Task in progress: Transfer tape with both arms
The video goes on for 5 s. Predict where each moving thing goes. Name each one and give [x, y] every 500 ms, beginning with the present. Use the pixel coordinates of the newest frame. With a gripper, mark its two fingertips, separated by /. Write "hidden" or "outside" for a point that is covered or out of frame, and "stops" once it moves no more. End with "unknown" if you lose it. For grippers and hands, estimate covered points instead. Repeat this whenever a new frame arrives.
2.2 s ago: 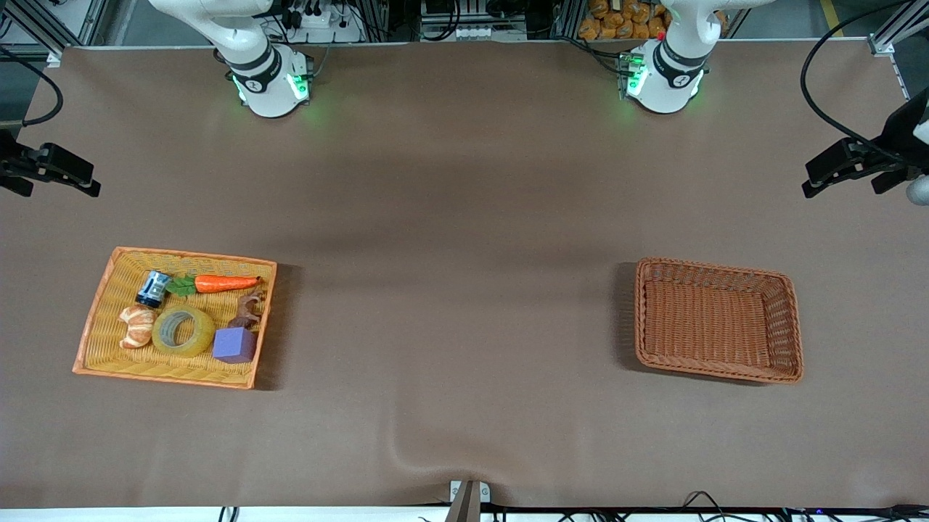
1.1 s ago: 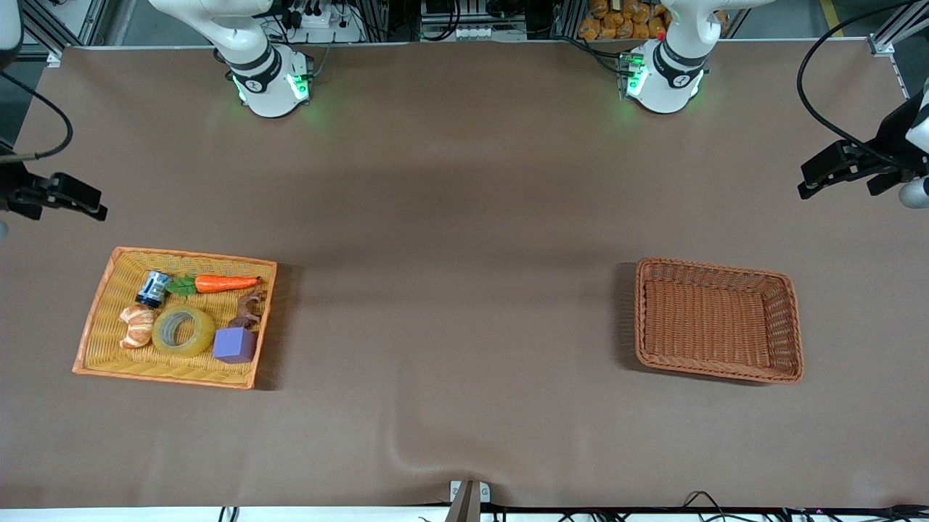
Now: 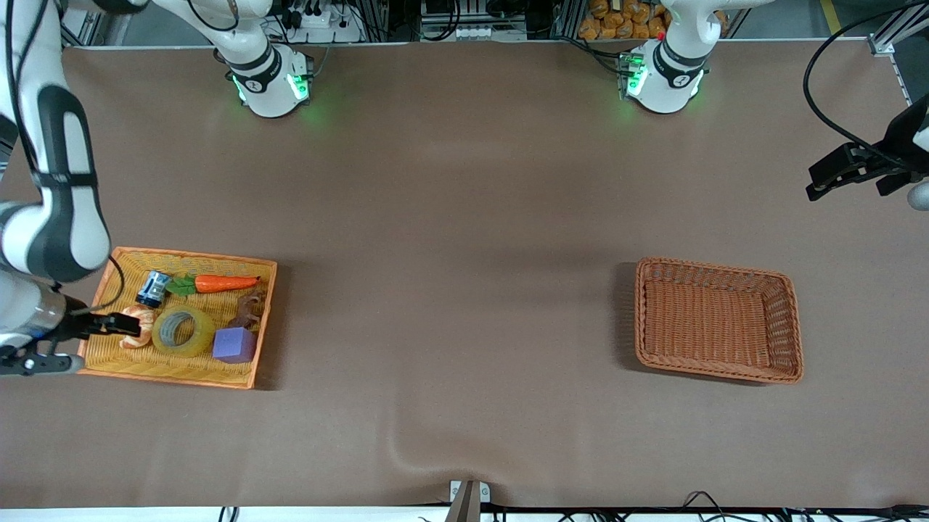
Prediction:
yellow tape roll: [183, 331] [183, 331] [183, 331] [183, 331] [182, 334] [161, 339] [243, 336] [355, 311] [431, 289] [441, 287] [440, 288]
robot's left gripper: [812, 195]/[876, 190] [814, 196]/[879, 190] [819, 197]/[883, 191] [823, 197]/[887, 190] [823, 197]/[887, 190] [827, 198]/[891, 190] [827, 198]/[891, 190] [826, 199]/[890, 191] [825, 200]/[889, 193] [820, 205]/[882, 198] [799, 212]/[855, 208]
robot's right gripper: [90, 335]/[136, 333] [125, 337]/[166, 333] [135, 329]/[174, 324] [151, 327]/[171, 325] [152, 332]/[161, 331] [118, 341]/[128, 339] [194, 347]/[204, 344] [332, 310]/[342, 309] [411, 283]/[420, 283] [408, 281]/[428, 282] [378, 297]/[418, 299]

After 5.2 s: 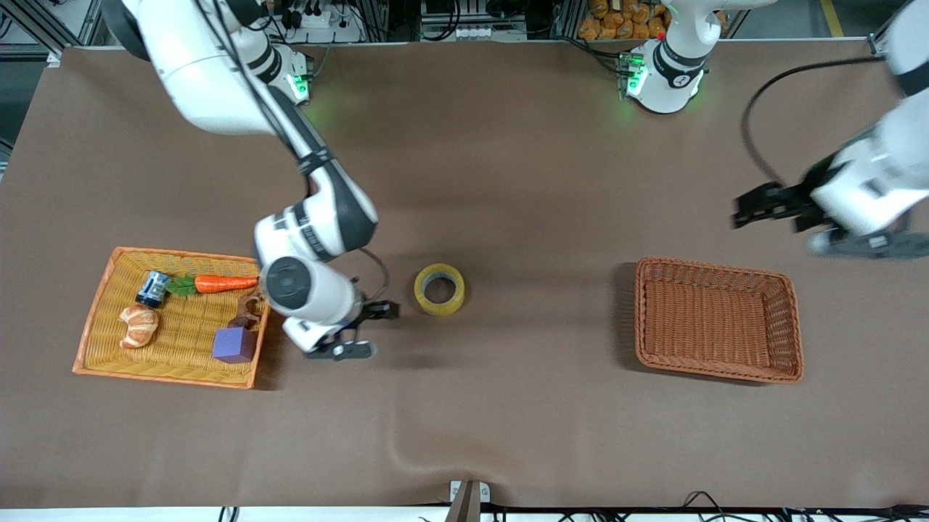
yellow tape roll: [440, 289] [440, 289] [440, 289] [440, 289] [440, 289] [481, 304] [531, 320] [596, 314] [661, 308] [712, 303] [711, 304]
robot's left gripper: [741, 222]/[797, 225] [577, 273]/[626, 277] [461, 285]/[501, 283] [444, 280]/[481, 277] [447, 285]/[479, 282] [464, 292]/[473, 291] [556, 317]/[566, 314] [683, 319]/[694, 318] [726, 307]/[736, 307] [727, 307]/[744, 308] [750, 294]/[802, 299]
robot's right gripper: [348, 316]/[389, 314] [232, 331]/[276, 327] [64, 274]/[118, 270] [22, 216]/[79, 219] [19, 208]/[82, 211] [18, 206]/[82, 209] [24, 208]/[89, 210] [43, 215]/[107, 214] [47, 204]/[107, 205] [41, 200]/[100, 201] [39, 198]/[98, 200]

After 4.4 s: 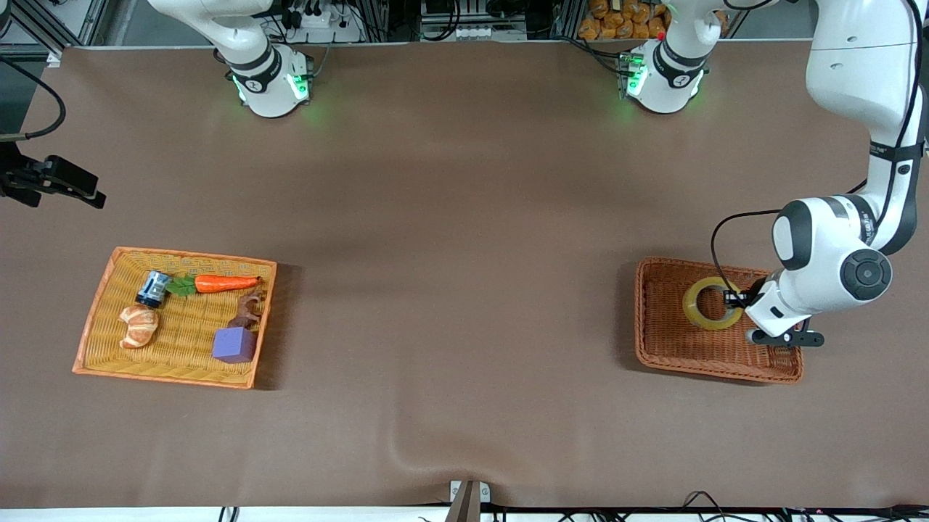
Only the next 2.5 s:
robot's left gripper: [730, 305]/[742, 306] [737, 308]/[784, 312] [784, 247]/[844, 247] [786, 215]/[847, 214] [807, 208]/[870, 205] [781, 187]/[842, 184]

